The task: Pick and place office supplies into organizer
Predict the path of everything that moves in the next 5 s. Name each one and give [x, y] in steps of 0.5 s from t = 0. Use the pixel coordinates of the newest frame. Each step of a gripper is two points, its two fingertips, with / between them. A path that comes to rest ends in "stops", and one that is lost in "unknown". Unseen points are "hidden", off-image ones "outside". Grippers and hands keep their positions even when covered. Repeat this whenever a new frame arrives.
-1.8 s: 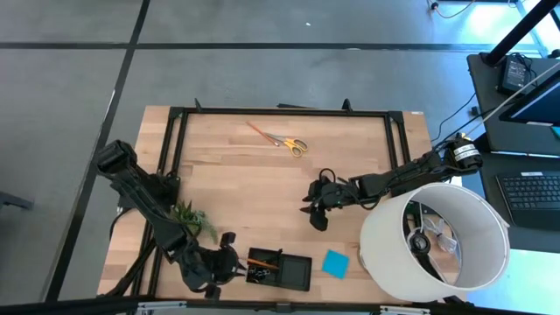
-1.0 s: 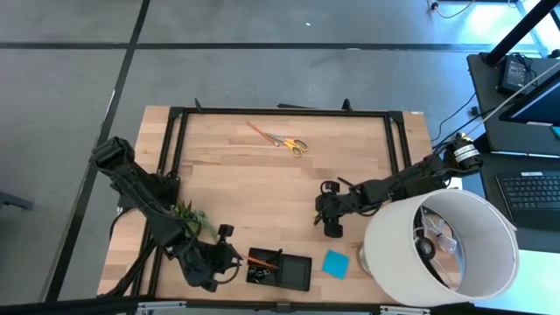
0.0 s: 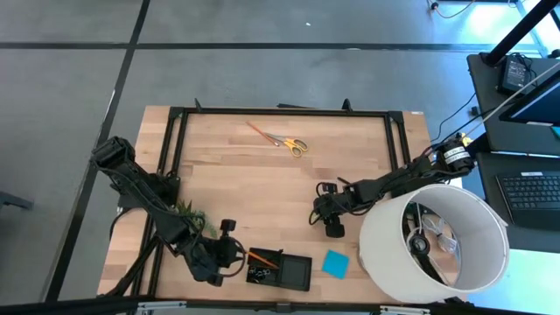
yellow highlighter: hidden hidden hidden [292, 197] [286, 195] [284, 195] [281, 196] [276, 197] [272, 199] [255, 255] [250, 282]
robot's left gripper: [246, 253]/[245, 257] [247, 251]/[246, 255] [251, 235]/[251, 240] [262, 196]/[263, 205] [270, 189]/[271, 199] [277, 183]/[278, 194] [281, 188]/[281, 194] [281, 191]/[281, 192] [278, 198]/[278, 199] [253, 267]/[253, 268] [251, 283]/[251, 284]
robot's right gripper: [320, 220]/[319, 210] [320, 219]/[320, 213] [311, 212]/[311, 210] [285, 198]/[285, 196] [280, 194]/[281, 193] [279, 194]/[279, 193] [280, 195]/[280, 194] [280, 196]/[280, 193] [287, 203]/[287, 194] [291, 204]/[292, 195] [292, 203]/[292, 195]

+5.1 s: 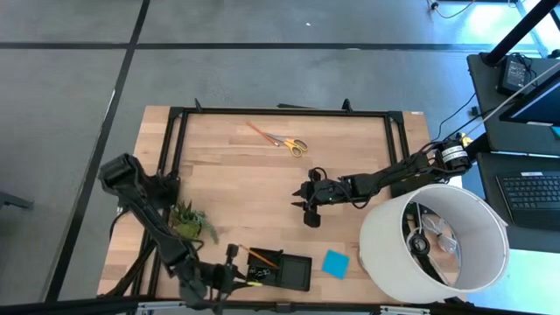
yellow highlighter: [251, 283] [256, 277] [258, 277] [259, 278] [260, 280] [261, 282] [262, 283] [264, 283] stops
robot's left gripper: [254, 282]/[254, 283] [263, 273]/[262, 274] [265, 271]/[265, 272] [261, 283]/[261, 284] [261, 277]/[261, 278] [262, 282]/[262, 283] [264, 282]/[264, 285] [269, 281]/[269, 284] stops

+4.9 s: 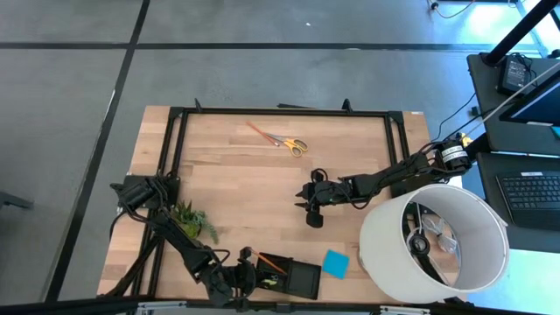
robot's left gripper: [269, 279]/[269, 283] [270, 275]/[270, 285] [270, 272]/[270, 283] [270, 273]/[270, 284] [270, 273]/[269, 284] [270, 273]/[269, 284] [258, 278]/[256, 289] [245, 250]/[243, 261] [247, 204]/[247, 213] [255, 178]/[255, 185] [270, 179]/[270, 186]
robot's right gripper: [295, 204]/[296, 196] [295, 204]/[296, 196] [295, 204]/[296, 196] [295, 204]/[296, 196] [295, 204]/[296, 196] [295, 204]/[296, 196] [295, 204]/[296, 196] [295, 204]/[296, 196] [295, 204]/[296, 196] [307, 187]/[310, 180] [328, 184]/[331, 177]

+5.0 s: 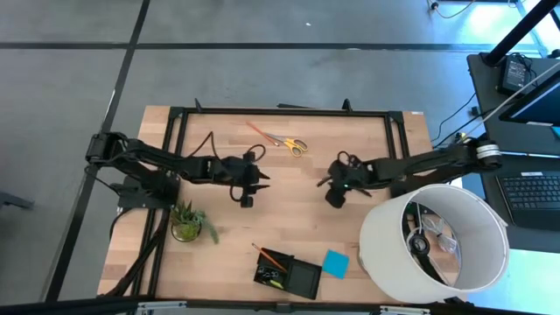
black pen: [354, 186] [354, 186] [354, 186] [354, 186] [354, 186] [355, 186] [350, 183] [346, 181] stops
robot's right gripper: [328, 184]/[331, 177] [360, 191]/[365, 186] [371, 198]/[377, 192] [370, 200]/[375, 195] [369, 200]/[374, 195] [369, 199]/[370, 197] [368, 197]/[368, 196] [357, 193]/[357, 193] [354, 192]/[357, 188] [354, 196]/[359, 190] [356, 195]/[357, 194]

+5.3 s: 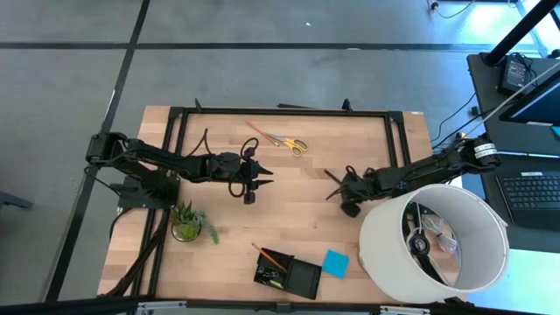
black pen: [339, 183] [331, 184] [323, 186] [318, 186] [318, 186] [318, 186] [318, 186] [318, 187] [318, 188] [314, 188] [300, 183]
robot's left gripper: [273, 175]/[273, 181] [273, 175]/[273, 180] [279, 176]/[279, 182] [293, 174]/[292, 181] [298, 174]/[296, 182] [303, 176]/[301, 183] [305, 180]/[303, 187] [306, 180]/[305, 185] [306, 183]/[305, 185] [298, 184]/[298, 185] [285, 174]/[285, 175]
robot's right gripper: [352, 194]/[353, 193] [337, 194]/[337, 194] [337, 194]/[337, 194] [336, 194]/[336, 194] [336, 195]/[336, 195] [336, 195]/[336, 195] [334, 196]/[335, 195] [334, 196]/[335, 195] [334, 195]/[335, 195] [333, 198]/[337, 192] [333, 198]/[338, 191]

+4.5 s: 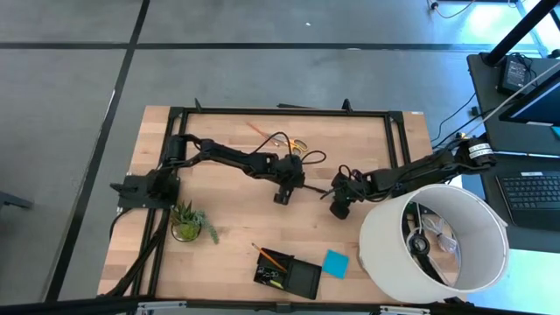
black pen: [314, 188] [300, 183] [285, 177] [278, 182] [274, 188] [276, 188] stops
robot's left gripper: [298, 184]/[298, 185] [285, 174]/[285, 175] [275, 173]/[275, 175] [268, 188]/[267, 189] [273, 189]/[272, 191] [275, 189]/[274, 190] [275, 188]/[274, 190] [275, 186]/[274, 193] [287, 186]/[285, 196] [291, 188]/[290, 193] [290, 192]/[289, 194]
robot's right gripper: [333, 198]/[337, 192] [333, 198]/[338, 191] [325, 198]/[329, 190] [298, 188]/[299, 177] [298, 190]/[298, 178] [286, 193]/[285, 180] [283, 189]/[283, 186] [283, 192]/[282, 188] [283, 193]/[283, 190] [283, 194]/[283, 190] [284, 198]/[283, 189]

